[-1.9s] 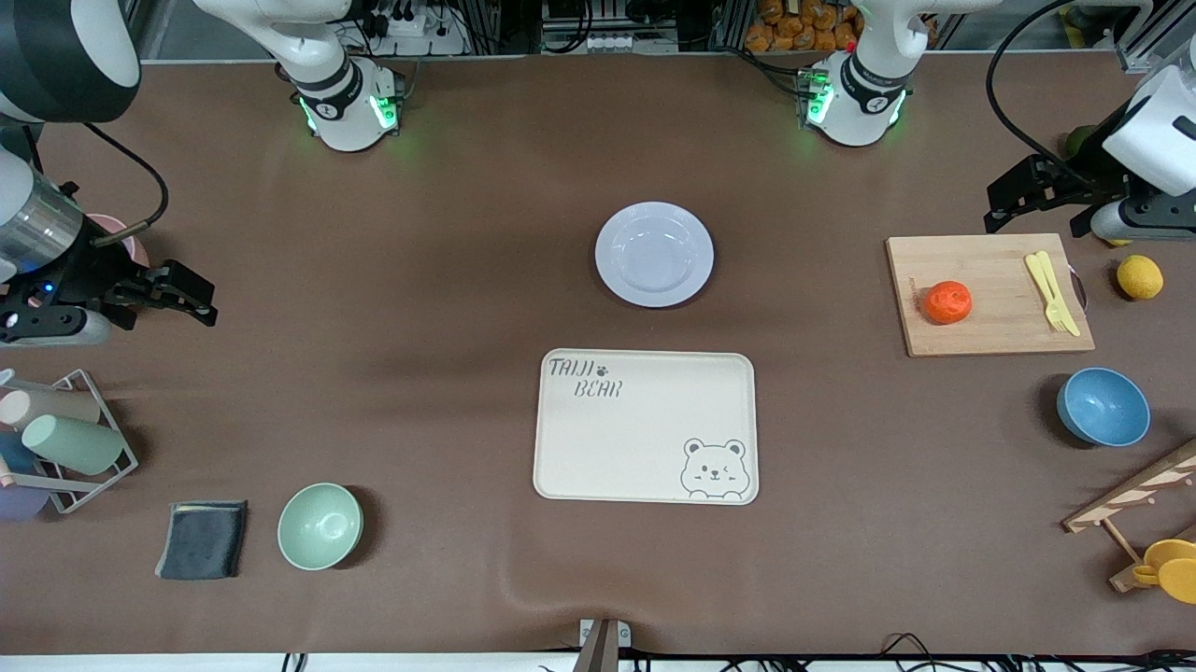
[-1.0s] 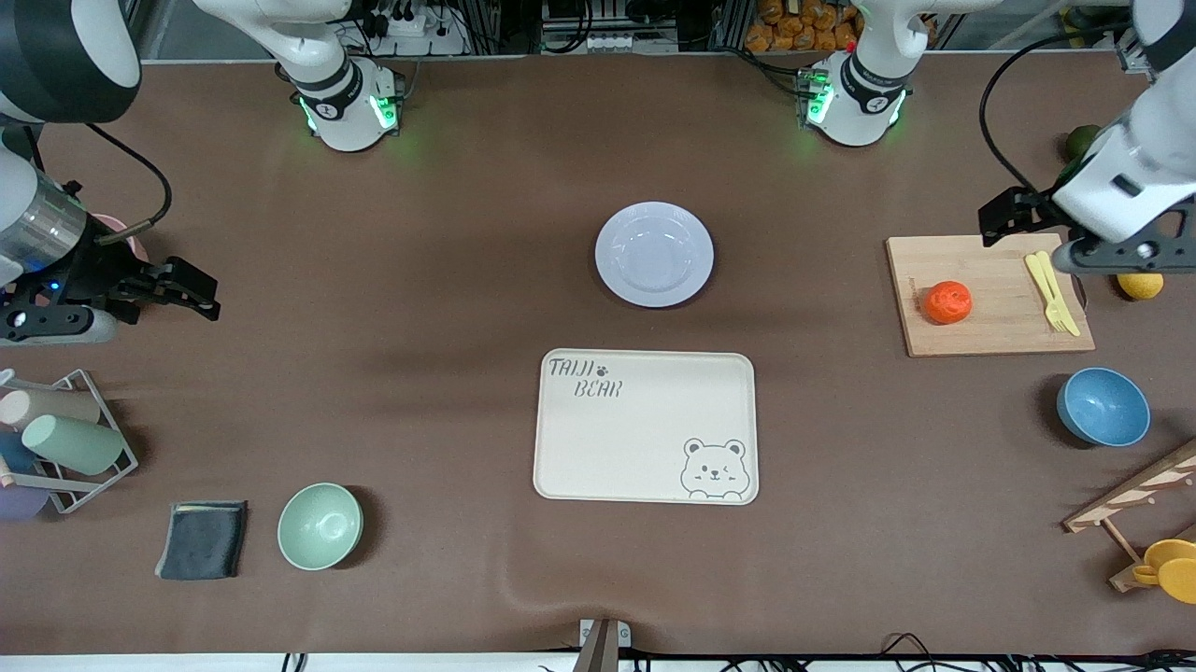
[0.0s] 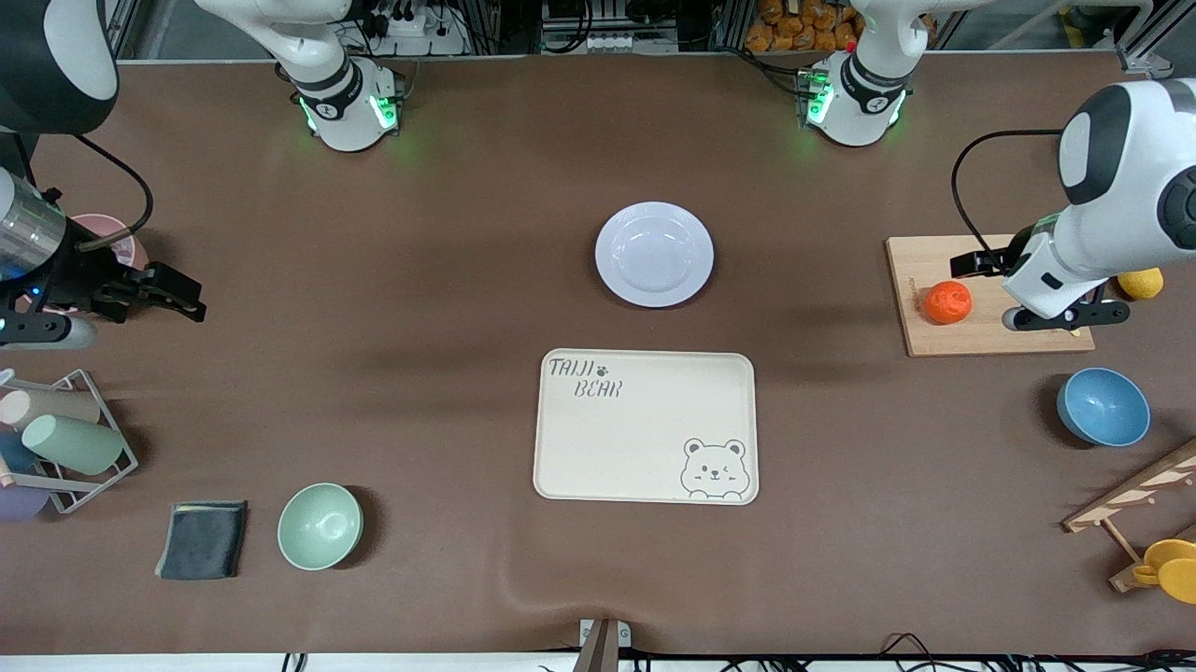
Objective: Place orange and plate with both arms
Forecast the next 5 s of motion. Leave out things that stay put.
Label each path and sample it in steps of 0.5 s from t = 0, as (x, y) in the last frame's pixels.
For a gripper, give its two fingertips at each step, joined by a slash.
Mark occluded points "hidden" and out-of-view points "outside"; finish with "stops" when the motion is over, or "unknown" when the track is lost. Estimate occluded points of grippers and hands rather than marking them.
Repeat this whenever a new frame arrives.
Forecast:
orange: (947, 302) (947, 302) (947, 302) (947, 302) (947, 302) (947, 302) (947, 302) (959, 304) (945, 301) (870, 290) (741, 263)
robot's left gripper: (960, 272)/(1023, 266) (949, 282)/(1006, 275) (954, 288)/(1005, 278) (952, 300)/(998, 284) (939, 307)/(983, 291) (927, 310)/(969, 295) (925, 312)/(957, 301) (936, 313)/(968, 302) (920, 307)/(959, 297) (849, 298)/(892, 291) (717, 272)/(756, 264)
robot's right gripper: (127, 316)/(199, 315) (131, 316)/(202, 316) (131, 315)/(202, 314) (133, 314)/(203, 313) (146, 313)/(214, 312) (145, 312)/(212, 311) (147, 310)/(213, 309) (148, 310)/(214, 309) (171, 310)/(235, 307) (237, 311)/(297, 312) (300, 315)/(351, 316)

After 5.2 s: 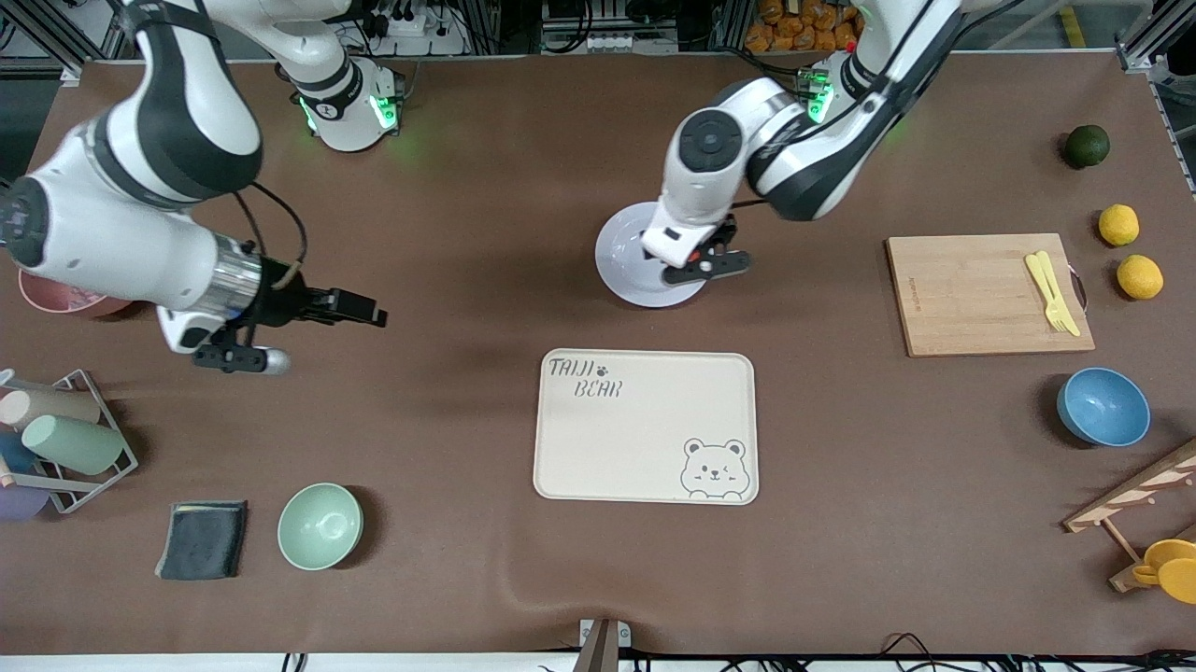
orange: (686, 252) (665, 267) (653, 270) (650, 269) hidden (645, 269) (645, 269) (645, 269) (645, 269) (649, 270) (658, 277)
robot's left gripper: (665, 259)/(703, 251) (633, 274)/(667, 264) (632, 274)/(665, 264) (626, 279)/(668, 265) (632, 301)/(680, 282) (716, 358)/(768, 333) (841, 400)/(894, 373) (879, 394)/(936, 373) (924, 365)/(989, 356) (991, 286)/(1067, 284) (982, 214)/(1062, 219)
robot's right gripper: (333, 318)/(381, 320) (414, 314)/(452, 321) (443, 309)/(468, 310) (456, 299)/(477, 298) (503, 279)/(523, 273) (549, 273)/(563, 267) (577, 270)/(593, 265) (585, 282)/(600, 278) (599, 271)/(611, 268) (602, 270)/(611, 267) (610, 270)/(611, 269)

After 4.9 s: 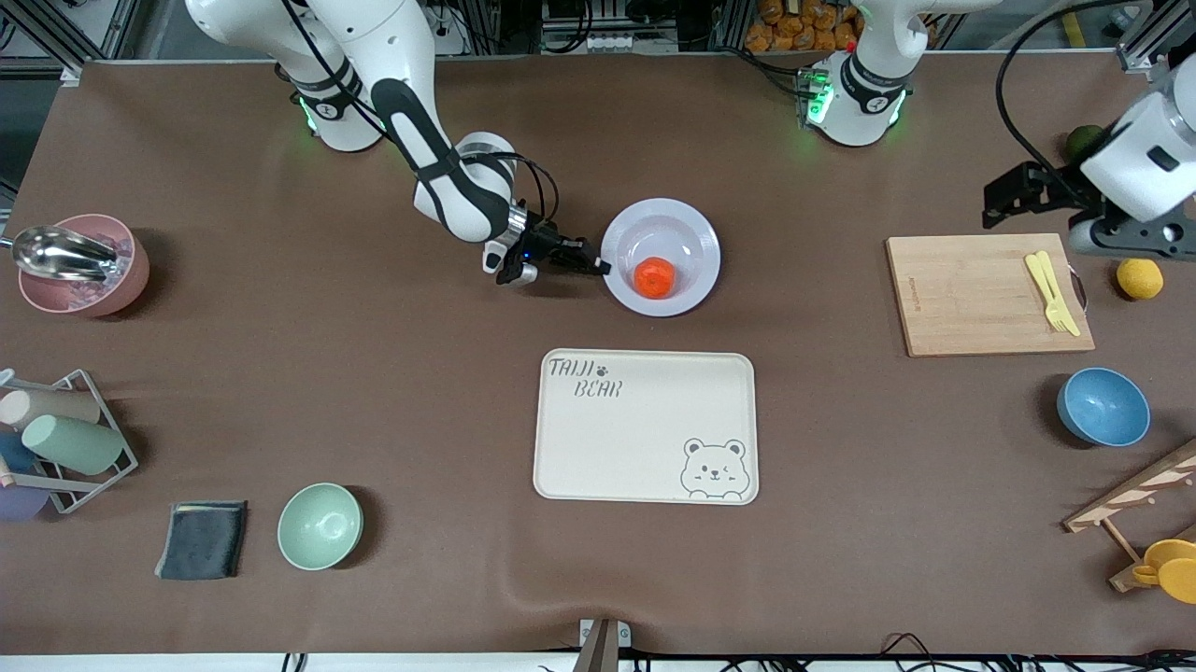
orange: (654, 278) (675, 276) (679, 295) (688, 335) (674, 383) (666, 414) stops
white plate: (662, 256) (665, 261) (668, 278) (678, 315) (666, 364) (659, 397) stops
robot's left gripper: (988, 224)/(1067, 229) (1001, 205)/(1080, 206) (1006, 222)/(1086, 223) stops
robot's right gripper: (608, 269)/(609, 269) (617, 273)/(618, 273) (619, 285)/(620, 284) (621, 321)/(621, 320) (611, 375)/(611, 375) (603, 400)/(604, 400) (596, 406)/(601, 407) (577, 414)/(586, 417) (565, 425)/(575, 431) (536, 442)/(546, 448) (509, 445)/(520, 453)

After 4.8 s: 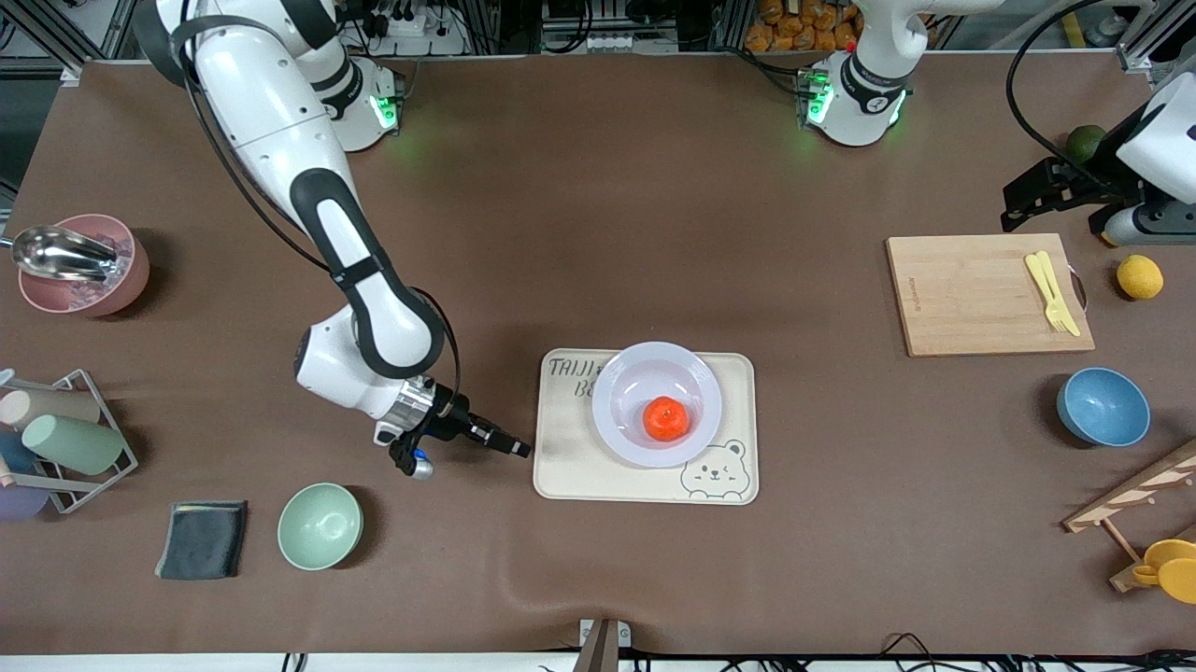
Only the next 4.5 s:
robot's right gripper: (517, 445)/(528, 452) (470, 449)/(482, 456) (400, 451)/(415, 457) (330, 429)/(353, 430) (250, 384)/(287, 379) (177, 328)/(236, 320) (133, 288)/(199, 282) (119, 278)/(189, 274) (107, 298)/(180, 293) (111, 300)/(183, 296)

